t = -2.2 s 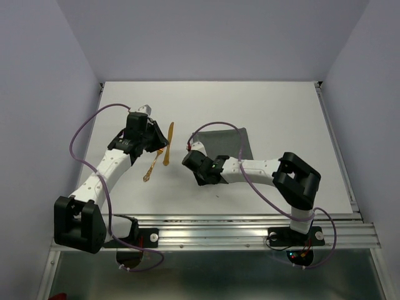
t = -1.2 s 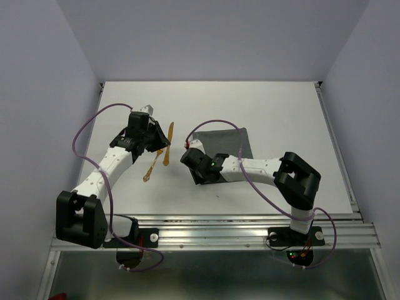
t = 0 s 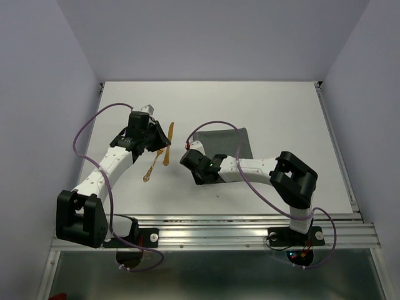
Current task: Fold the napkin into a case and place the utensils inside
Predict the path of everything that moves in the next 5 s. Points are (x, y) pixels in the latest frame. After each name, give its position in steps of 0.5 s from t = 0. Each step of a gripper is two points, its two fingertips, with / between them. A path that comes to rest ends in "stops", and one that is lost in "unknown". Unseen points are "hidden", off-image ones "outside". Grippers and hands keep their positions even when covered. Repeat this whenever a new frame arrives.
robot's left gripper: (167, 144)/(170, 143) (167, 144)/(170, 143) (168, 144)/(171, 143) (168, 145)/(171, 144) (169, 146)/(172, 145) (171, 146)/(174, 145) (173, 144)/(176, 143) (181, 140)/(184, 139) (199, 136)/(199, 136) (204, 136)/(204, 136) (203, 135)/(203, 135)
robot's right gripper: (199, 177)/(200, 177) (199, 177)/(200, 176) (200, 176)/(200, 176) (203, 172)/(203, 172) (220, 149)/(220, 149) (230, 133)/(230, 133) (232, 132)/(232, 132) (233, 131)/(236, 131) (244, 133)/(249, 134) (246, 156)/(251, 158) (249, 167)/(251, 167)

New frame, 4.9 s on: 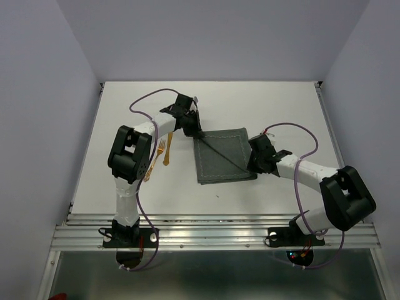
robot's left gripper: (204, 136)/(204, 136) (202, 135)/(202, 135) (202, 134)/(202, 134) (200, 131)/(200, 131) (198, 136)/(198, 136) (197, 133)/(197, 133) (196, 132)/(196, 132) (198, 134)/(198, 134) (198, 134)/(198, 134) (199, 133)/(199, 133) (196, 130)/(196, 130)
robot's right gripper: (249, 167)/(251, 167) (251, 159)/(254, 160) (252, 170)/(253, 171) (246, 139)/(251, 140) (242, 133)/(248, 134) (239, 135)/(242, 135) (241, 134)/(241, 134) (240, 131)/(242, 132) (247, 140)/(251, 141) (246, 167)/(246, 167) (247, 163)/(247, 163)

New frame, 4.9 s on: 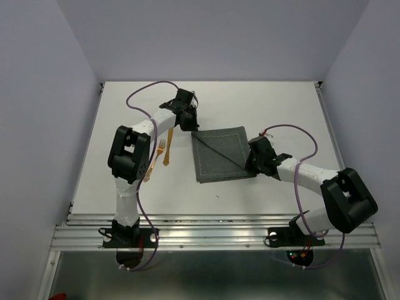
dark grey napkin: (222, 155) (221, 154) (221, 154) (218, 155) (214, 155) (209, 155) (209, 154) stops
robot's left gripper: (198, 130)/(198, 130) (186, 147)/(186, 147) (182, 145)/(182, 145) (180, 142)/(180, 142) (183, 145)/(188, 145) (214, 160)/(223, 163) (228, 173)/(238, 179) (228, 176)/(233, 179) (227, 173)/(227, 173) stops
robot's right gripper: (246, 166)/(246, 166) (247, 168)/(247, 168) (251, 160)/(252, 160) (249, 169)/(249, 169) (228, 173)/(231, 173) (265, 151)/(272, 155) (268, 152)/(275, 157) (269, 152)/(276, 157) (258, 155)/(268, 161) (238, 148)/(247, 154) (234, 146)/(240, 151)

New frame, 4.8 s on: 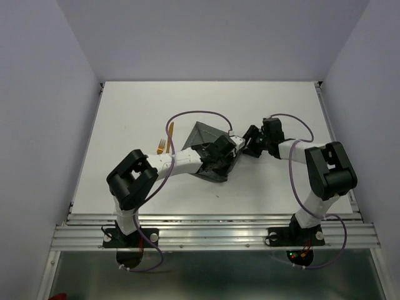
dark grey napkin: (211, 151) (211, 151) (211, 152) (219, 148) (236, 146) (252, 153) (268, 161) (270, 165) (253, 165) (248, 166) (243, 162)
robot's left gripper: (228, 172)/(228, 172) (226, 171)/(226, 171) (226, 169)/(226, 169) (227, 153)/(227, 153) (241, 149)/(241, 149) (260, 166)/(260, 166) (281, 178)/(281, 178) (248, 164)/(248, 164) (227, 164)/(227, 164) (221, 167)/(221, 167) (209, 175)/(219, 177)
robot's right gripper: (234, 146)/(241, 151) (233, 146)/(238, 150) (236, 148)/(236, 148) (243, 127)/(243, 127) (262, 123)/(262, 123) (282, 132)/(282, 132) (306, 138)/(306, 138) (269, 132)/(269, 132) (240, 133)/(240, 133) (231, 137)/(231, 137) (223, 137)/(226, 137)

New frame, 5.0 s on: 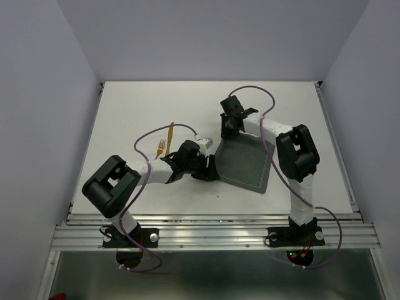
robot's left gripper: (209, 175)/(219, 177) (205, 165)/(214, 166) (213, 134)/(213, 134) (217, 132)/(217, 132) (215, 135)/(215, 135) (215, 135)/(215, 135) (216, 135)/(216, 135) (215, 135)/(215, 135) (214, 135)/(214, 135) (212, 134)/(212, 134) (201, 126)/(209, 125)
robot's right gripper: (223, 137)/(226, 137) (217, 126)/(228, 127) (244, 131)/(250, 133) (229, 134)/(236, 136) (219, 131)/(226, 133) (220, 135)/(221, 135) (219, 136)/(219, 136) (217, 135)/(217, 135) (215, 135)/(215, 135) (215, 132)/(221, 133) (265, 129)/(272, 132)

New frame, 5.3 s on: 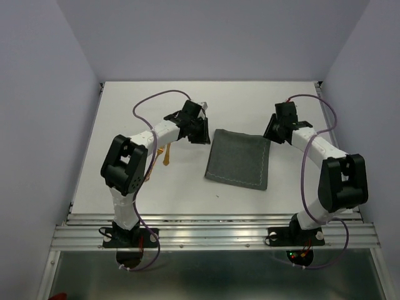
robot's left gripper: (207, 143)/(210, 143) (210, 163)/(210, 163) (208, 160)/(208, 160) (209, 176)/(209, 176) (206, 173)/(206, 173) (213, 167)/(213, 167) (213, 174)/(213, 174) (214, 154)/(214, 154) (208, 153)/(208, 153) (234, 132)/(234, 132) (252, 137)/(252, 137)
robot's right gripper: (266, 136)/(271, 138) (264, 141)/(265, 141) (251, 132)/(252, 133) (229, 130)/(229, 130) (226, 130)/(227, 130) (217, 130)/(218, 130) (217, 132)/(218, 132) (258, 131)/(261, 132) (263, 157)/(266, 158) (266, 139)/(269, 141) (269, 138)/(273, 140)

